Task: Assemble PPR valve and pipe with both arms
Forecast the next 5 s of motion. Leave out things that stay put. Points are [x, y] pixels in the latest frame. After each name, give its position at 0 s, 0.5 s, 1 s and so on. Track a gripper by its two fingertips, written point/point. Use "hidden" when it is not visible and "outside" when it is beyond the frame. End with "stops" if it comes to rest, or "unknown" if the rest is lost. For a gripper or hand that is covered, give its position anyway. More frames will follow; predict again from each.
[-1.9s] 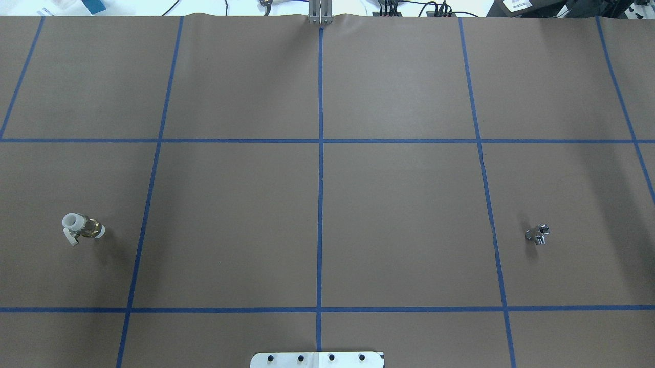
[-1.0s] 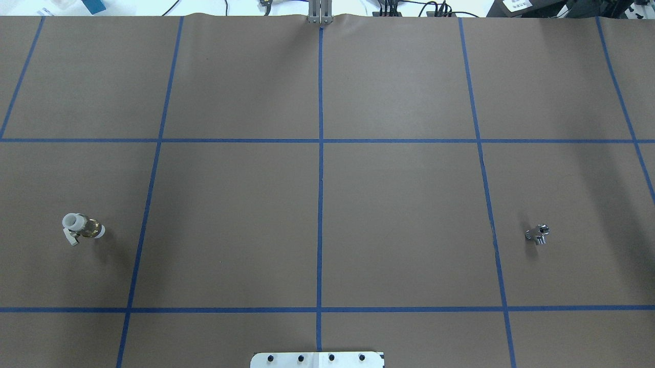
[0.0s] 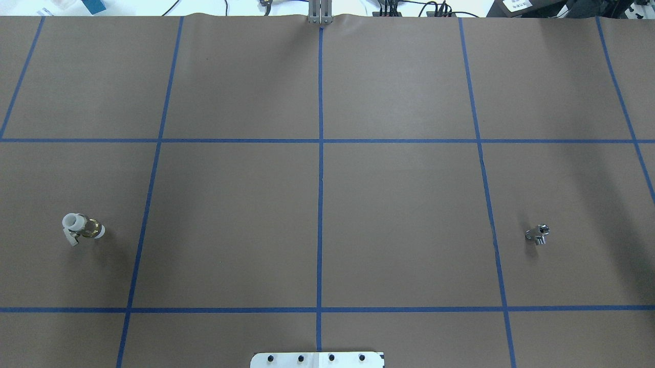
white and brass PPR valve: [84, 227] [84, 227] [84, 227] [84, 227] [84, 227] [84, 227] [85, 227] [87, 228] [88, 228] [137, 220] [190, 211]
robot's left gripper: outside outside/[14, 174] [35, 186]/[71, 193] [54, 212]/[92, 219] [55, 221]/[94, 228] [62, 224]/[100, 230] [66, 226]/[102, 231] [70, 227]/[99, 231] [76, 227]/[95, 230] [97, 217]/[116, 220] [178, 207]/[199, 209]

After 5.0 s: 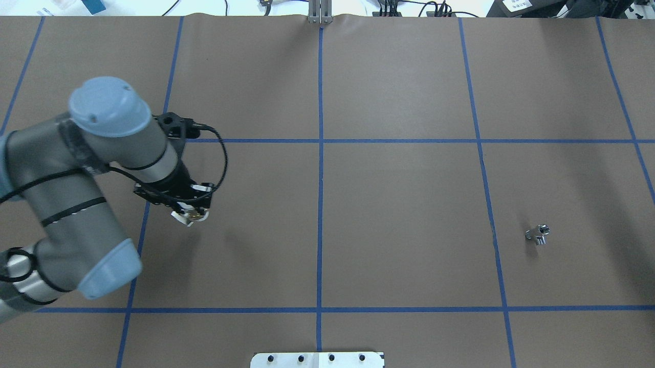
white and brass PPR valve: [191, 211] [279, 202] [310, 200] [314, 203] [317, 205] stops
robot's left gripper: [182, 207]/[202, 209] [277, 200]/[297, 200] [303, 200]/[322, 199] [311, 203]/[330, 202] [312, 205]/[331, 204] [311, 205]/[332, 204] [311, 201]/[340, 200] [267, 195]/[311, 196] [165, 185]/[210, 197] [73, 157]/[112, 180] [52, 153]/[89, 177]
robot's right gripper: outside outside outside outside outside outside outside outside [620, 126]/outside [581, 162]/[621, 168] [553, 210]/[596, 213]

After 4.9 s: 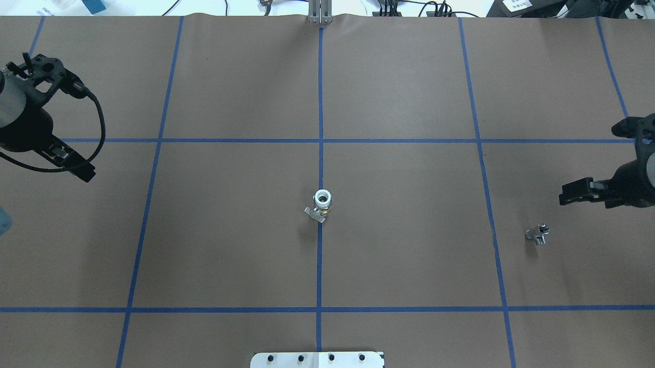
small chrome pipe fitting: [538, 234] [538, 234] [538, 234] [538, 234] [538, 234] [537, 235] [516, 224] [469, 197] [421, 170] [386, 170] [352, 172]
robot's left gripper: [53, 153]/[90, 177] [52, 153]/[89, 177] [52, 153]/[89, 177] [52, 153]/[89, 177] [52, 153]/[90, 177] [52, 153]/[90, 177] [52, 153]/[90, 177] [50, 152]/[88, 176] outside/[40, 146] outside outside
robot's right gripper: [561, 200]/[603, 203] [535, 229]/[577, 229] [522, 228]/[561, 228] [516, 225]/[548, 224] [521, 225]/[551, 225] [528, 227]/[543, 227] [529, 221]/[540, 221] [482, 184]/[494, 186] [418, 158]/[430, 161] [381, 158]/[394, 162] [343, 160]/[356, 165]

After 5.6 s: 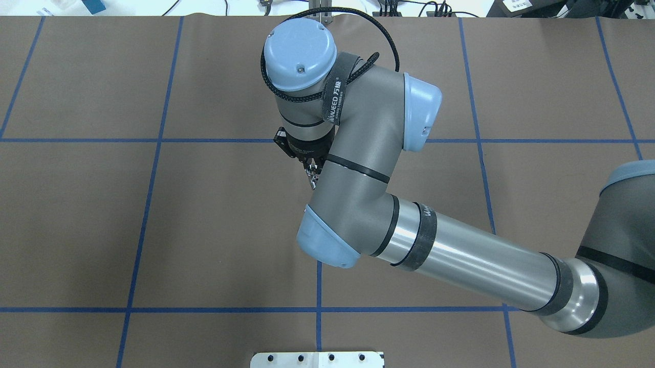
small chrome pipe fitting: [313, 175] [315, 178] [318, 182] [319, 185] [319, 185] [320, 186] [321, 187] [322, 188] [322, 189] stops
robot's right gripper: [310, 167]/[322, 172] [316, 174]/[328, 178] [317, 179]/[329, 183] [318, 182]/[330, 186] [318, 182]/[329, 186] [319, 183]/[330, 187] [317, 184]/[329, 187] [319, 185]/[331, 188] [318, 185]/[330, 189] [320, 184]/[331, 188] [311, 178]/[342, 188]

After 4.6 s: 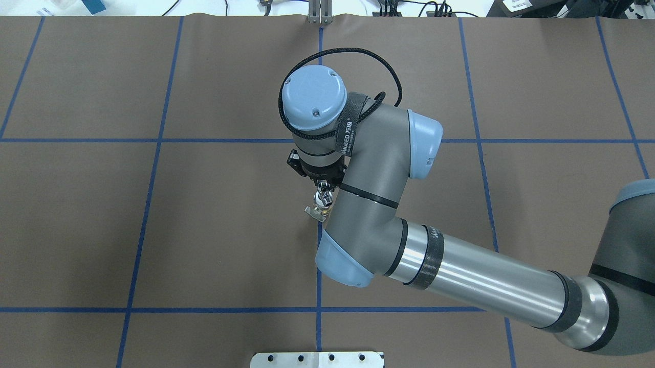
robot's right gripper: [320, 184]/[332, 188] [310, 177]/[343, 187] [324, 153]/[365, 163] [404, 101]/[447, 105] [528, 77]/[571, 73] [647, 90]/outside outside outside outside stops

